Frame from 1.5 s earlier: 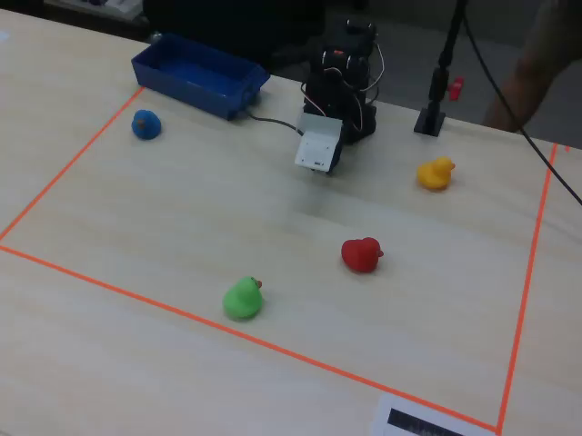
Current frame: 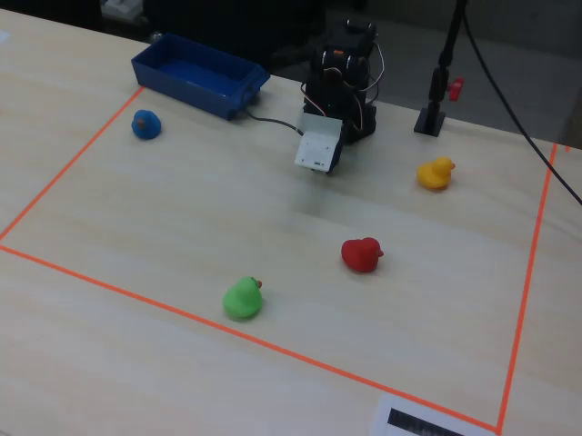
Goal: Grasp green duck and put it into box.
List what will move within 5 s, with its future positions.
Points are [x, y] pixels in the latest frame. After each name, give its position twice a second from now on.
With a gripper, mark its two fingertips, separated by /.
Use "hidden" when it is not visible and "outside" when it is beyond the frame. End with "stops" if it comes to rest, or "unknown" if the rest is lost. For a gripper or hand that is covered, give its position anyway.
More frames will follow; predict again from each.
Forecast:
green rubber duck: [243, 299] [243, 299] [243, 299] [243, 299] [243, 299] [243, 299] [243, 299] [243, 299] [238, 293] [232, 283] [152, 179]
gripper: [317, 173]/[323, 174] [317, 173]/[323, 174] [317, 173]/[324, 174] [314, 174]/[321, 175] [275, 187]/[289, 191] [243, 237]/[265, 242] [231, 274]/[262, 283] [233, 293]/[266, 304] [217, 300]/[237, 308] [214, 292]/[218, 294] [130, 181]/[132, 183]

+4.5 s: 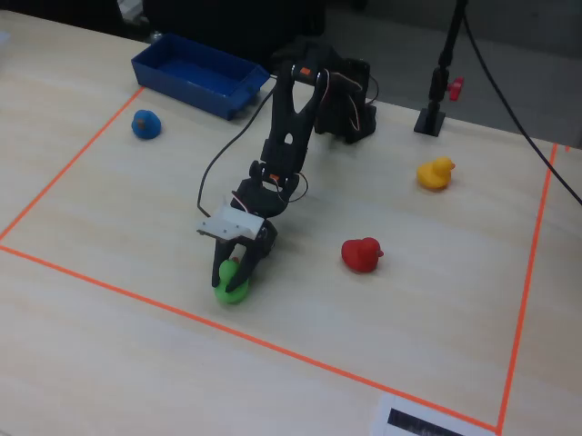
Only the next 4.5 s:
green rubber duck: [232, 283] [152, 179] [187, 67] [202, 58] [210, 74] [216, 84] stops
gripper: [214, 292]/[218, 294] [130, 181]/[132, 183] [163, 51]/[162, 53] [200, 47]/[199, 49] [203, 57]/[198, 66] [170, 70]/[169, 73] [275, 147]/[275, 147] [323, 163]/[323, 163] [322, 172]/[322, 172] [320, 173]/[320, 173]

